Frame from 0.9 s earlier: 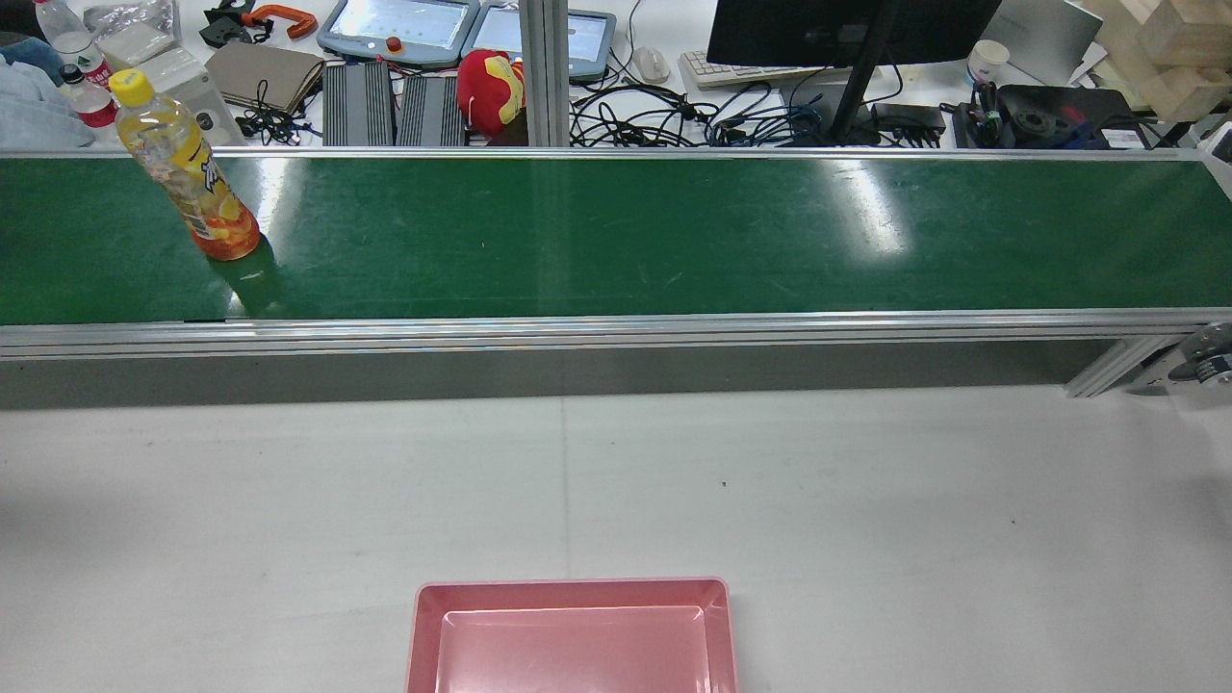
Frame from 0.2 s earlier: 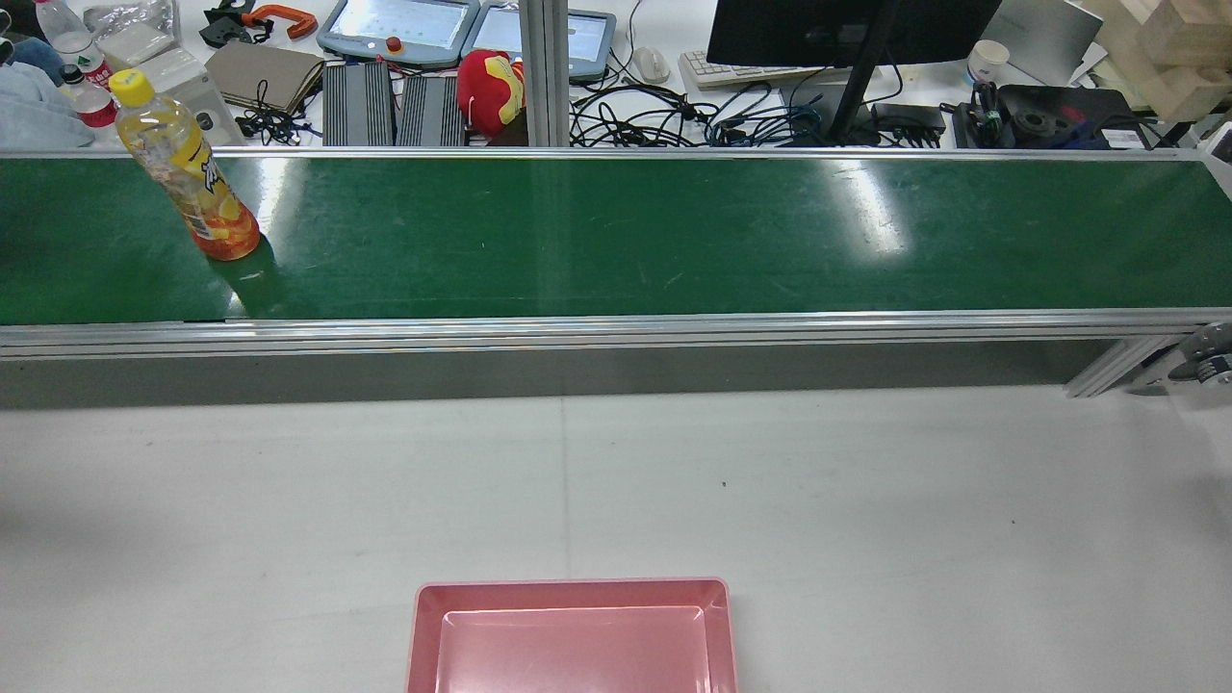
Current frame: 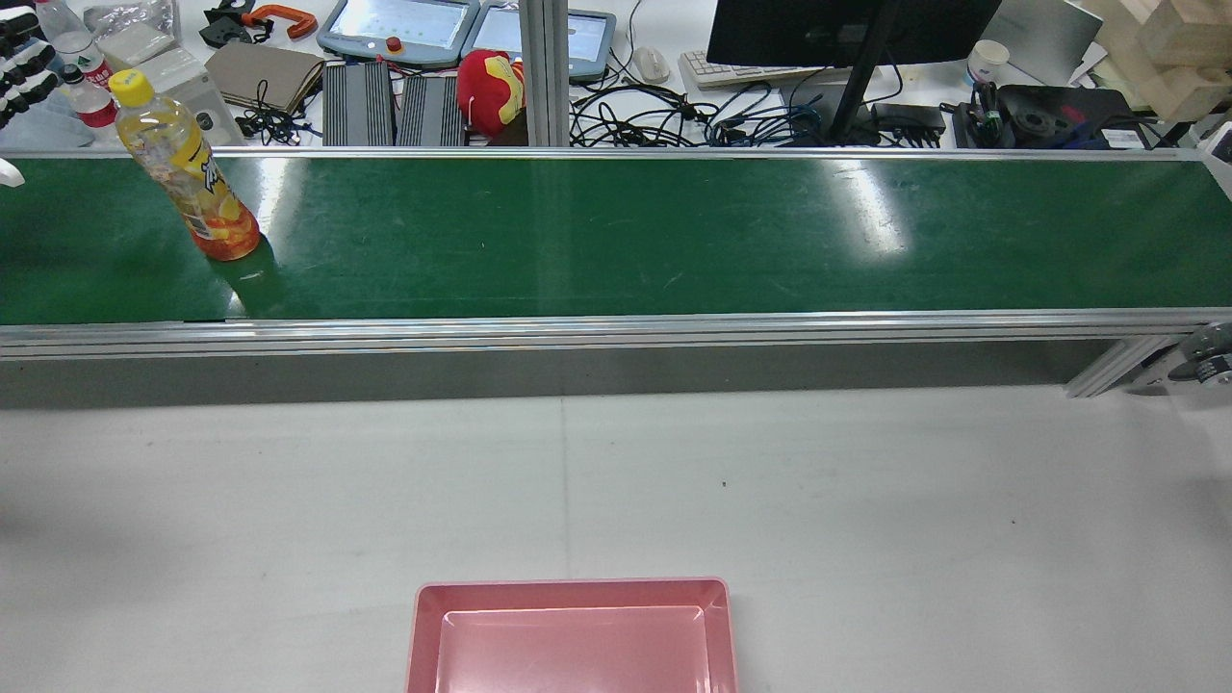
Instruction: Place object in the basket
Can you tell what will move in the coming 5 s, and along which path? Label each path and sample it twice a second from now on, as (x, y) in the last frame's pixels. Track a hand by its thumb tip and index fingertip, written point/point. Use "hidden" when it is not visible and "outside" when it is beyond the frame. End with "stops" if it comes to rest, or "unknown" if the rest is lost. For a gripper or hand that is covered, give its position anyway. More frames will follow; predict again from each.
iced tea bottle with yellow cap: (191, 173) (191, 173) (191, 173) (198, 178) (206, 183) (261, 251) (363, 384) (465, 517) (518, 618) (518, 635) (511, 659)
five-fingered robot hand: (21, 181)/(37, 19) (135, 239)/(108, 94) (154, 243)/(181, 69) (189, 216)/(208, 99) (225, 190)/(235, 128) (292, 255)/(301, 216) (392, 411)/(407, 363) (491, 567)/(513, 510) (539, 680)/(564, 620) (507, 690)/(609, 557) (477, 691)/(633, 535)

